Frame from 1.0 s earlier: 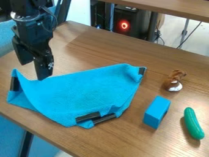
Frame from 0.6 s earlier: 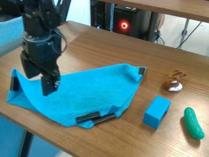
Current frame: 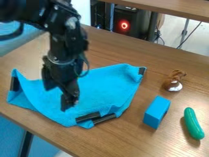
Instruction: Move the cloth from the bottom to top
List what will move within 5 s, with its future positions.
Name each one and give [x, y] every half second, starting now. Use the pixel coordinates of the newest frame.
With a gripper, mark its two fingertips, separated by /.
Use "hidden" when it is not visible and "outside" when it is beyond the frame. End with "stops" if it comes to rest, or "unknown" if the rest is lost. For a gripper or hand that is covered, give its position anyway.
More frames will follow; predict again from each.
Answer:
blue cloth: [78, 94] [78, 94] [78, 94] [78, 94] [78, 94] [78, 87] [83, 76] [90, 64] [89, 66] [81, 79] [72, 90]
black robot gripper: [49, 89]/[65, 109] [62, 95]/[78, 117] [66, 90]/[83, 107] [66, 85]/[85, 96] [78, 96]/[97, 107] [77, 87]/[96, 95] [82, 76]/[101, 82] [90, 64]/[107, 69] [88, 67]/[106, 72] [80, 80]/[98, 86] [71, 90]/[88, 98]

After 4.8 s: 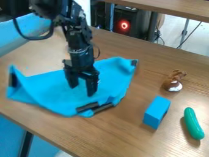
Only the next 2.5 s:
blue cloth: [75, 87] [69, 95] [82, 85] [95, 75] [97, 75] [98, 76]
black robot gripper: [74, 87]/[91, 95] [68, 94]/[85, 102] [80, 84]/[98, 91] [94, 75]/[112, 81] [95, 75]/[112, 82] [96, 75]/[113, 83]

